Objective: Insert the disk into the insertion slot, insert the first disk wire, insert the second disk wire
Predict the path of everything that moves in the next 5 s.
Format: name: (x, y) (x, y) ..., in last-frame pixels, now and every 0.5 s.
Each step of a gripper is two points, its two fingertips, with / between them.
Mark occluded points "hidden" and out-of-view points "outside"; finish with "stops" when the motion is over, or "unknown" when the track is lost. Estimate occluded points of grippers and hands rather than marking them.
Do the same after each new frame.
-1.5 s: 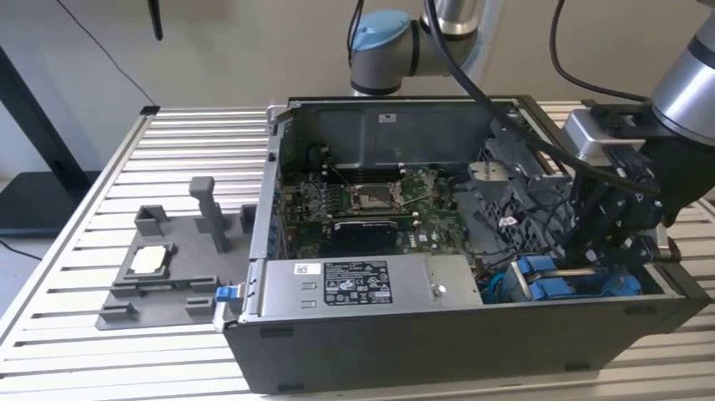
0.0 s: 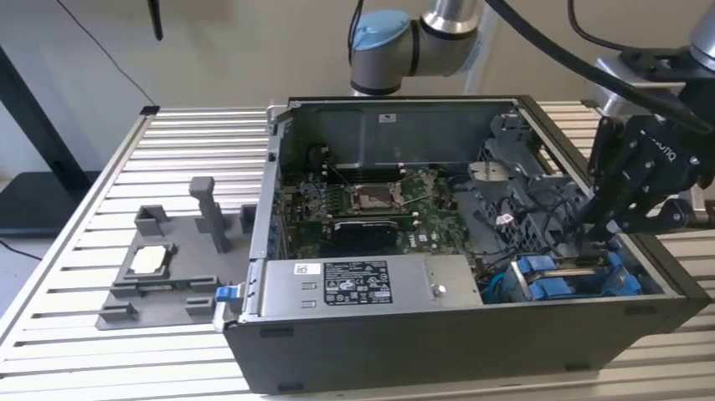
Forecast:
gripper: (585, 222)/(594, 238) (584, 216)/(593, 231) (576, 210)/(584, 225) (563, 204)/(571, 220) (558, 205)/(566, 220) (554, 209)/(563, 223) (556, 220)/(559, 224) (561, 228)/(564, 233) (566, 234)/(569, 238) stops

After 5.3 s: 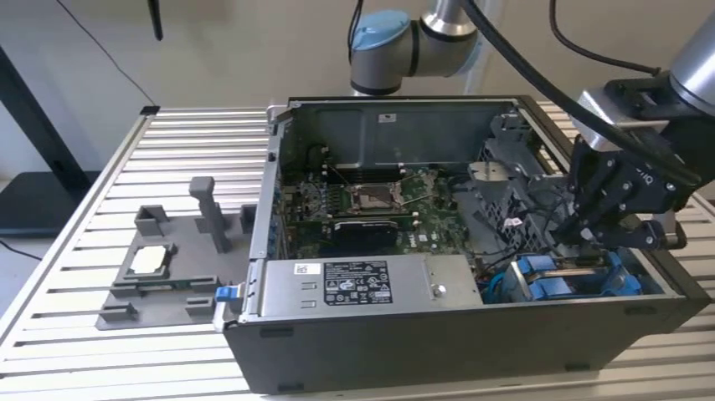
gripper: (567, 233)/(569, 237) (568, 242)/(570, 247) (565, 242)/(567, 246) (565, 243)/(568, 248) (566, 242)/(568, 247) (566, 242)/(568, 247) (567, 244)/(569, 249) stops

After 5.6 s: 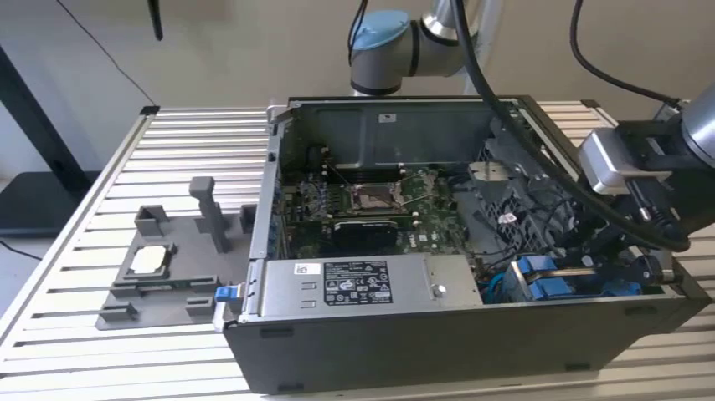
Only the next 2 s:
gripper: (565, 245)/(570, 259) (566, 240)/(572, 258) (569, 235)/(576, 253) (574, 228)/(581, 245) (580, 219)/(588, 237)

